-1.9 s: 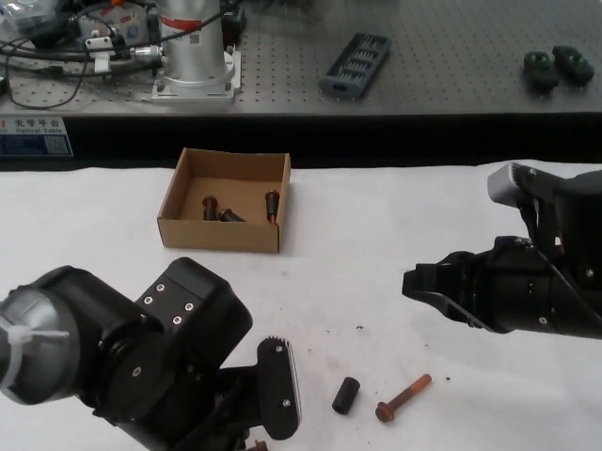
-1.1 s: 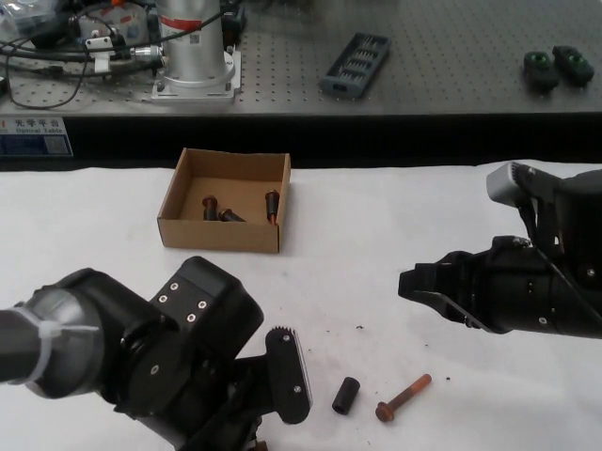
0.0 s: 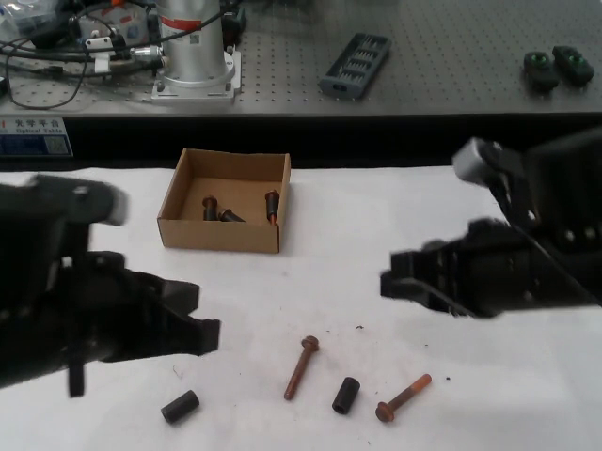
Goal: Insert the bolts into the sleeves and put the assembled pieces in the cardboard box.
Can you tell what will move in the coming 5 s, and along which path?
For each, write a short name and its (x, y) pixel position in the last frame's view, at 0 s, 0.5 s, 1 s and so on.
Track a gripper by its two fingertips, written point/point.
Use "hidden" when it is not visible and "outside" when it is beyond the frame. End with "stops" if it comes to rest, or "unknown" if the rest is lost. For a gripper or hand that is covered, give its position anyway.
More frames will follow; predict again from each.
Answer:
rusty brown bolt: (302, 366) (303, 367) (303, 367) (303, 367) (303, 367) (303, 367) (303, 367) (267, 301) (216, 212) (208, 214) (209, 192)
robot's left gripper: (182, 336)/(183, 337) (187, 341)/(192, 342) (220, 334)/(249, 339) (271, 362)/(299, 371) (259, 381)/(287, 392) (285, 379)/(312, 392) (284, 391)/(298, 399) (290, 323)/(298, 325) (199, 245)/(208, 243) (204, 256)/(211, 255) (211, 234)/(218, 232)
robot's right gripper: (390, 280)/(407, 283) (370, 305)/(391, 308) (457, 249)/(479, 248) (484, 312)/(507, 312) (481, 302)/(504, 303) (481, 300)/(503, 301) (476, 301)/(499, 303) (459, 307)/(480, 310) (431, 302)/(456, 316) (353, 354)/(381, 367) (357, 386)/(383, 397)

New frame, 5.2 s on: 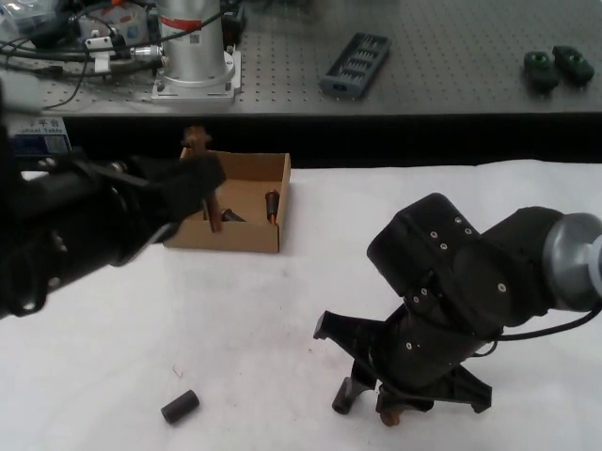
rusty brown bolt: (205, 179) (196, 162) (188, 161) (181, 160) (177, 155) (173, 150) (235, 140) (319, 179) (324, 191) (336, 191) (355, 206)
black sleeve: (346, 396) (339, 394) (343, 396) (346, 391) (343, 352) (340, 314) (374, 337) (369, 361) (355, 336) (347, 307) (342, 298)
robot's left gripper: (203, 214)/(210, 212) (194, 196)/(201, 194) (186, 184)/(193, 182) (180, 198)/(188, 196) (177, 197)/(185, 195) (166, 182)/(172, 180) (233, 171)/(238, 168) (315, 210)/(320, 208) (319, 221)/(325, 221) (333, 218)/(338, 218) (353, 233)/(358, 234)
robot's right gripper: (356, 388)/(382, 400) (321, 388)/(346, 398) (333, 399)/(358, 410) (345, 397)/(360, 404) (347, 396)/(358, 398) (351, 297)/(359, 292) (377, 350)/(380, 341) (369, 370)/(371, 361) (354, 338)/(357, 331) (344, 315)/(346, 308) (340, 309)/(342, 303)

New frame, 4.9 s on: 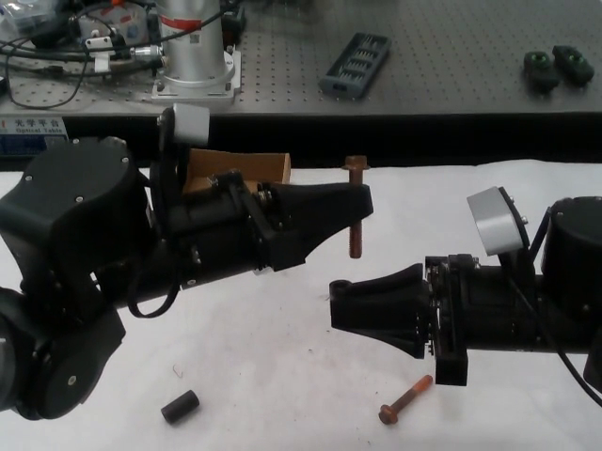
rusty brown bolt: (356, 206) (353, 208) (351, 210) (347, 205) (347, 205) (348, 208) (349, 214) (351, 221) (353, 236) (355, 262) (326, 210)
black sleeve: (341, 301) (345, 288) (349, 275) (358, 270) (353, 275) (348, 278) (348, 274) (349, 268) (351, 263) (356, 258) (326, 201)
robot's left gripper: (353, 232)/(358, 233) (353, 233)/(358, 234) (348, 237)/(353, 237) (345, 234)/(351, 235) (342, 230)/(347, 231) (346, 236)/(351, 236) (347, 243)/(352, 243) (352, 252)/(356, 253) (352, 253)/(359, 256) (337, 248)/(353, 256) (238, 234)/(253, 238)
robot's right gripper: (340, 309)/(342, 302) (339, 299)/(340, 293) (348, 282)/(350, 276) (359, 277)/(361, 272) (350, 285)/(351, 279) (346, 288)/(348, 282) (346, 279)/(348, 274) (346, 272)/(347, 267) (348, 266)/(348, 261) (354, 260)/(355, 254) (339, 225)/(341, 221)

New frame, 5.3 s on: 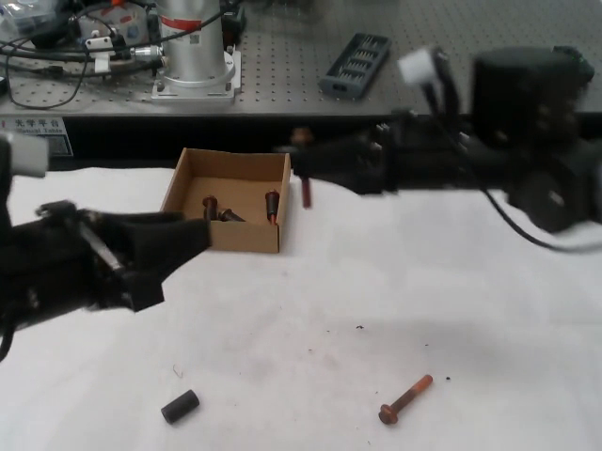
rusty brown bolt: (304, 167) (259, 160) (253, 169) (258, 195) (240, 215) stops
black sleeve: (303, 160) (257, 152) (252, 162) (256, 186) (240, 215) stops
robot's left gripper: (183, 261)/(201, 265) (157, 311)/(167, 312) (154, 304)/(164, 304) (145, 284)/(155, 285) (133, 280)/(157, 283) (104, 336)/(131, 343) (125, 367)/(149, 379) (149, 407)/(171, 424) (145, 431)/(167, 449) (158, 423)/(179, 441) (157, 440)/(172, 449)
robot's right gripper: (308, 167)/(312, 164) (240, 149)/(244, 149) (252, 160)/(258, 160) (251, 182)/(267, 184) (265, 162)/(289, 168) (259, 287)/(278, 280) (358, 187)/(379, 177) (402, 273)/(423, 261) (381, 344)/(400, 337) (379, 325)/(397, 319) (397, 283)/(415, 277)

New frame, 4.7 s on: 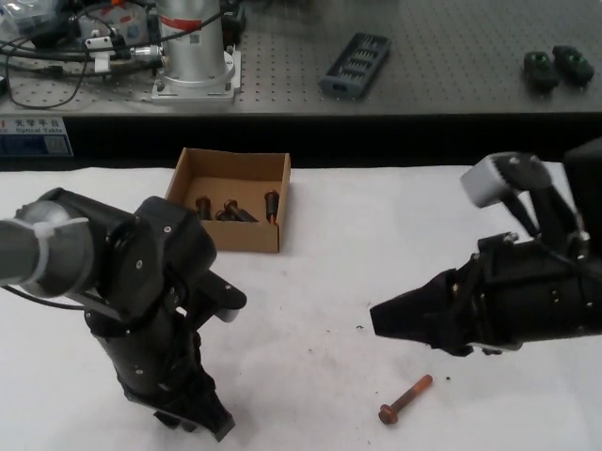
orange-tipped rusty bolt: (405, 400) (405, 400) (405, 400) (405, 400) (405, 400) (405, 400) (406, 400) (373, 386) (416, 363) (403, 353) (382, 351)
robot's left gripper: (155, 437)/outside (165, 431)/(181, 436) (209, 429)/(227, 425) (204, 432)/(251, 420) (186, 410)/(229, 414) (169, 189)/(217, 199) (89, 94)/(146, 106) (58, 80)/(119, 94) (48, 191)/(105, 215) (48, 199)/(105, 223) (168, 250)/(207, 281)
robot's right gripper: (386, 304)/(404, 298) (401, 281)/(419, 274) (411, 337)/(429, 329) (414, 309)/(434, 305) (426, 329)/(450, 342) (393, 384)/(423, 409) (393, 396)/(411, 414) (360, 388)/(365, 391) (409, 384)/(412, 379) (422, 330)/(424, 319) (415, 328)/(434, 304)

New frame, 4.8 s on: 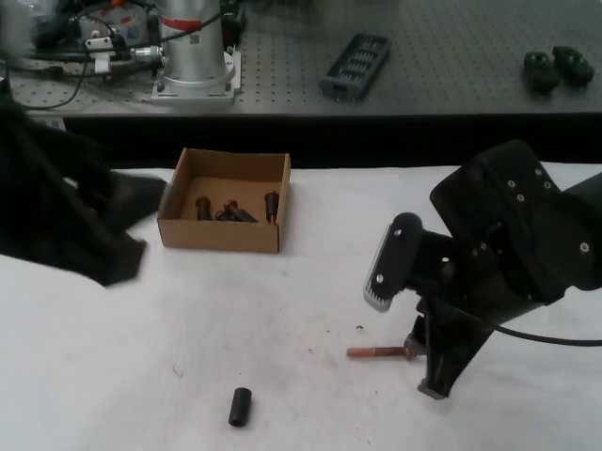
orange-tipped rusty bolt: (382, 351) (382, 351) (382, 351) (382, 351) (382, 351) (382, 352) (382, 355) (364, 312) (267, 131) (122, 127) (56, 164)
robot's left gripper: (110, 225)/(156, 256) (234, 235)/(266, 269) (309, 284)/(330, 317) (361, 317)/(375, 353) (359, 346)/(371, 376) (363, 365)/(373, 395) (376, 382)/(382, 396) (366, 367)/(370, 373) (257, 135)/(265, 135) (102, 164)/(112, 161) (31, 198)/(42, 196)
robot's right gripper: (418, 342)/(430, 314) (427, 263)/(445, 253) (520, 151)/(541, 153) (515, 170)/(533, 173) (515, 170)/(533, 173) (516, 185)/(535, 187) (517, 193)/(536, 195) (518, 201)/(537, 203) (454, 241)/(473, 248) (311, 319)/(344, 328) (249, 378)/(285, 384)

